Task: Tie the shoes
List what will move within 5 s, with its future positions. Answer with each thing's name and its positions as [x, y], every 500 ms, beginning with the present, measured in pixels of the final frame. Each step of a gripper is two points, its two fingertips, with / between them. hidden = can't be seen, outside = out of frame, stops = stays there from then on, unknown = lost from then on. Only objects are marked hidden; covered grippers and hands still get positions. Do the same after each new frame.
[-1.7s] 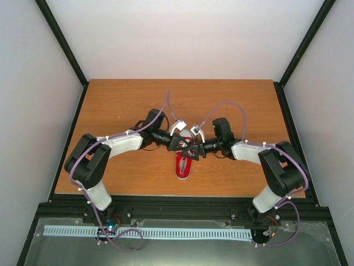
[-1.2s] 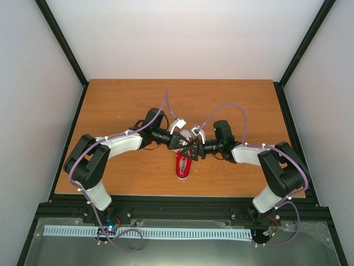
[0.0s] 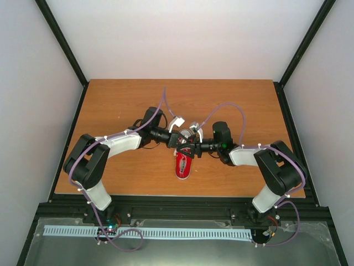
robot's left gripper: [191, 143]/[191, 144] [190, 142]/[190, 143] [188, 141]/[189, 142] [183, 141]/[185, 143] [175, 141]/[177, 142] [168, 137]/[174, 141] [177, 142]/[181, 145] [179, 143]/[182, 145] [183, 145]/[184, 145] [190, 140]/[190, 140] [187, 139]/[187, 139]
robot's right gripper: [177, 150]/[179, 144] [178, 149]/[180, 146] [181, 148]/[181, 148] [182, 148]/[182, 148] [182, 149]/[182, 149] [182, 149]/[182, 149] [182, 149]/[182, 149] [182, 149]/[182, 149] [182, 149]/[182, 149] [183, 148]/[183, 148] [184, 147]/[184, 147]

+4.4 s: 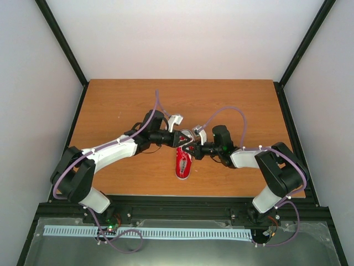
white shoelace: [185, 145] [184, 145] [181, 145] [176, 146] [177, 147] [178, 146] [179, 145] [185, 144] [190, 147] [190, 149] [191, 150]
robot's left gripper: [190, 140]/[190, 140] [188, 138]/[188, 138] [176, 139]/[176, 139] [166, 145]/[166, 145] [165, 147]/[165, 147] [164, 144]/[164, 144] [164, 144]/[164, 144] [154, 140]/[154, 140] [151, 145]/[152, 145] [152, 157]/[152, 157] [147, 153]/[157, 153]
robot's right gripper: [182, 149]/[182, 149] [184, 147]/[184, 147] [184, 146]/[184, 146] [183, 148]/[190, 144] [193, 158]/[202, 156] [190, 153]/[196, 151] [190, 152]/[190, 152] [228, 141]/[228, 141] [244, 148]/[244, 148] [243, 153]/[243, 153] [246, 150]/[246, 150]

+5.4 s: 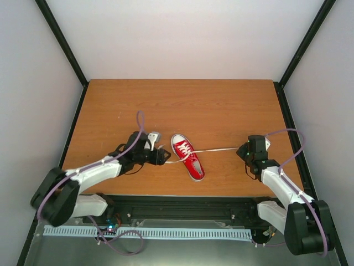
white shoelace: [192, 152] [189, 153] [191, 152] [192, 151] [192, 151] [192, 151] [193, 151] [190, 150] [186, 149] stops
robot's left gripper: [160, 152]/[171, 155] [177, 148]/[186, 150] [174, 147]/[184, 150] [166, 154]/[173, 158] [172, 153]/[177, 159] [176, 157]/[176, 157] [180, 151]/[181, 151] [185, 151]/[185, 152] stops
robot's right gripper: [245, 150]/[245, 150] [242, 150]/[242, 150] [242, 150]/[242, 150] [241, 150]/[241, 150] [240, 149]/[240, 149] [240, 149]/[240, 149] [241, 150]/[241, 150] [230, 130]/[230, 130] [190, 122]/[204, 125] [187, 147]/[194, 146] [185, 151]/[188, 151]

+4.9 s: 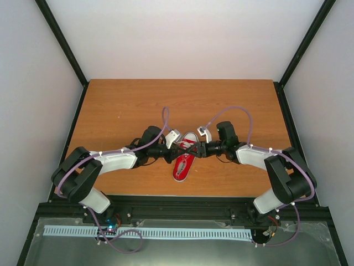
white shoelace: [185, 150] [185, 150] [184, 150] [178, 149] [176, 149] [176, 149] [178, 150] [182, 152] [186, 156] stops
robot's left gripper: [185, 152]/[185, 152] [185, 152]/[186, 152] [184, 151]/[185, 152] [158, 135]/[169, 135] [152, 140]/[163, 137] [157, 133]/[164, 131] [160, 133]/[161, 133] [168, 139]/[169, 139] [194, 166]/[194, 166] [185, 155]/[196, 162] [178, 144]/[186, 150]

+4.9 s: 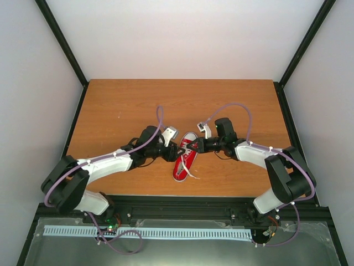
robot's left gripper: [176, 145]/[185, 151] [183, 145]/[189, 151] [185, 147]/[189, 151] [187, 148]/[187, 148] [184, 149]/[184, 150] [184, 150]/[184, 150] [183, 150]/[183, 151] [183, 154]/[183, 154] [179, 156]/[180, 157] [175, 156]/[176, 157] [183, 149]/[183, 149]
robot's right gripper: [187, 147]/[187, 147] [187, 146]/[187, 146] [187, 146]/[187, 146] [186, 146]/[189, 146] [184, 167]/[195, 163] [184, 172]/[189, 170] [187, 171]/[187, 171] [197, 163]/[197, 163] [191, 158]/[191, 158] [192, 161]/[192, 161] [196, 168]/[196, 168]

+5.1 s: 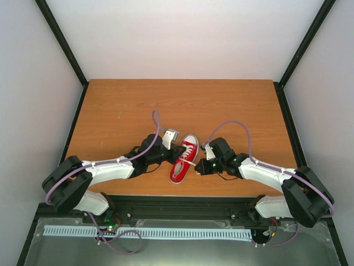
robot's left gripper: [186, 148]/[186, 149] [186, 154]/[187, 154] [175, 170]/[177, 172] [162, 157]/[171, 161] [172, 154]/[178, 153] [175, 154]/[179, 153] [179, 152]/[180, 152] [180, 149]/[181, 149] [181, 150]/[181, 150] [180, 154]/[181, 154] [177, 146]/[181, 146]
robot's right gripper: [195, 169]/[195, 169] [199, 163]/[199, 163] [196, 161]/[196, 161] [196, 162]/[196, 162] [196, 162]/[196, 162] [196, 162]/[196, 162] [195, 161]/[195, 161] [185, 155]/[185, 155] [182, 157]/[182, 157] stops

